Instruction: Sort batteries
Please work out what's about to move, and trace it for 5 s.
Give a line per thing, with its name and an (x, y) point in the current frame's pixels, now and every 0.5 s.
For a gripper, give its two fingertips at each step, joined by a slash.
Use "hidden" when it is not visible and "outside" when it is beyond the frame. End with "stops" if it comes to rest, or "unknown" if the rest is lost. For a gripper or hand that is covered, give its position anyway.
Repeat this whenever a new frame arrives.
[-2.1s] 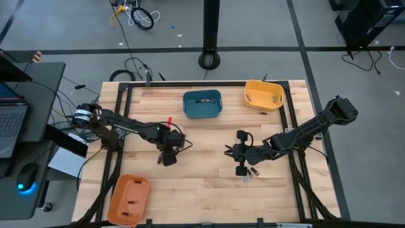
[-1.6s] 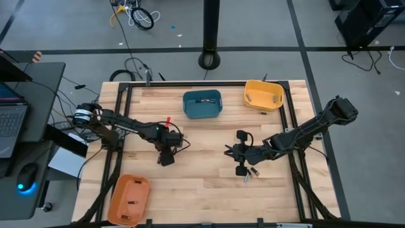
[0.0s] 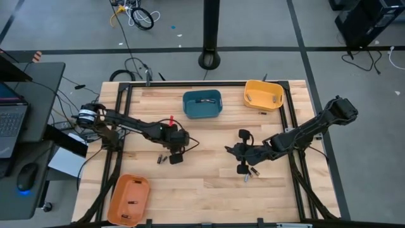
robot's left gripper: (180, 147)/(180, 148) (212, 142)/(212, 143) (219, 137)/(219, 138) (219, 137)/(218, 138) (221, 138)/(220, 139) (221, 138)/(220, 142) (220, 134)/(219, 142) (216, 129)/(216, 137) (212, 124)/(213, 131) (211, 118)/(212, 125) (210, 118)/(211, 125)
robot's right gripper: (227, 151)/(228, 150) (225, 148)/(225, 147) (218, 146)/(219, 140) (217, 142)/(218, 137) (216, 142)/(217, 139) (217, 143)/(217, 140) (217, 138)/(217, 136) (228, 114)/(229, 112) (255, 94)/(256, 94) (254, 97)/(256, 96) (251, 97)/(254, 96)

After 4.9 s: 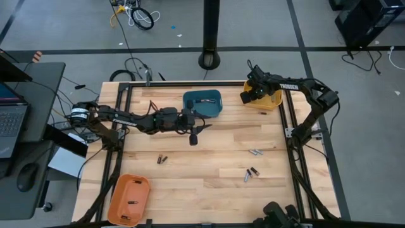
black and copper battery: (263, 113) (263, 113) hidden hidden hidden hidden hidden hidden hidden (227, 127) (225, 127)
robot's right gripper: (251, 97)/(253, 97) (253, 95)/(257, 93) (259, 106)/(259, 105) (259, 119)/(260, 116) (260, 116)/(261, 112) (260, 117)/(261, 113) (259, 118)/(259, 117) (253, 123)/(253, 122) (241, 126)/(241, 125) (229, 127)/(229, 126) (225, 128)/(225, 126)

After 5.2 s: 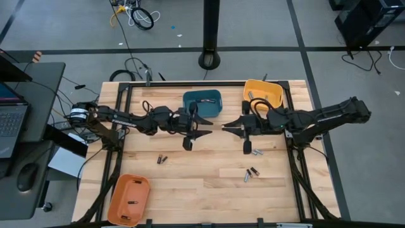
robot's left gripper: (213, 124)/(212, 132) (217, 125)/(216, 134) (222, 124)/(221, 135) (223, 126)/(222, 133) (223, 129)/(222, 130) (223, 129)/(222, 131) (212, 135)/(212, 136) (176, 157)/(176, 159) (149, 184)/(149, 185) (130, 201)/(131, 203) (133, 197)/(133, 198)
robot's right gripper: (223, 128)/(223, 126) (221, 130)/(221, 128) (221, 130)/(220, 128) (221, 130)/(221, 128) (221, 130)/(221, 128) (221, 130)/(221, 123) (227, 128)/(227, 124) (226, 132)/(226, 132) stops

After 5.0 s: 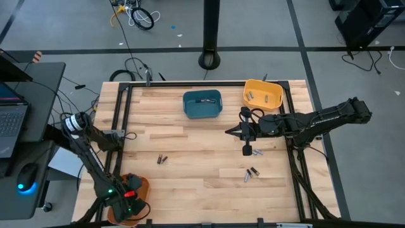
robot's left gripper: (133, 196)/(134, 197) (132, 193)/(134, 195) (131, 197)/(133, 200) (151, 179)/(152, 179) (181, 167)/(181, 167) (196, 151)/(196, 151) (197, 150)/(197, 150) stops
robot's right gripper: (226, 133)/(226, 132) (226, 133)/(226, 132) (225, 132)/(225, 132) (229, 136)/(229, 135) (235, 145)/(235, 144) (245, 149)/(245, 148) (250, 157)/(251, 153) (251, 156)/(253, 152) (249, 151)/(251, 147) (250, 153)/(251, 149) (247, 153)/(247, 152)

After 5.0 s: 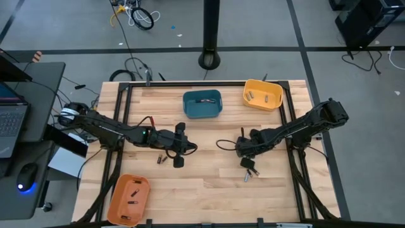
robot's right gripper: (247, 153)/(247, 152) (237, 143)/(238, 142) (242, 111)/(243, 110) (251, 91)/(252, 91) (252, 96)/(254, 96) (251, 100)/(252, 99) (250, 98)/(254, 95) (250, 109)/(250, 109) (252, 148)/(252, 146) (255, 174)/(257, 168) (255, 179)/(258, 172)

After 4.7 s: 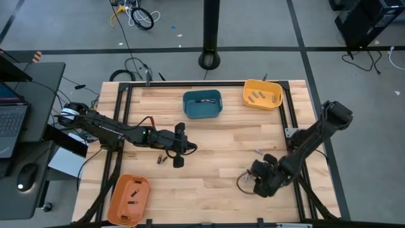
black and copper battery: (250, 174) (246, 172) (242, 172) (242, 172) (243, 172) (246, 173) (248, 173) (251, 174) (255, 175) (259, 176) (262, 177)
silver battery: (246, 177) (242, 177) (236, 175) (234, 175) (232, 175) (234, 176) (237, 177) (241, 177) (245, 177) (251, 178) (254, 179)
robot's right gripper: (254, 180)/(257, 173) (255, 178)/(258, 171) (254, 177)/(257, 169) (250, 176)/(255, 163) (252, 177)/(255, 168) (254, 179)/(256, 170) (240, 158)/(242, 149) (213, 118)/(216, 109) (206, 105)/(207, 98) stops

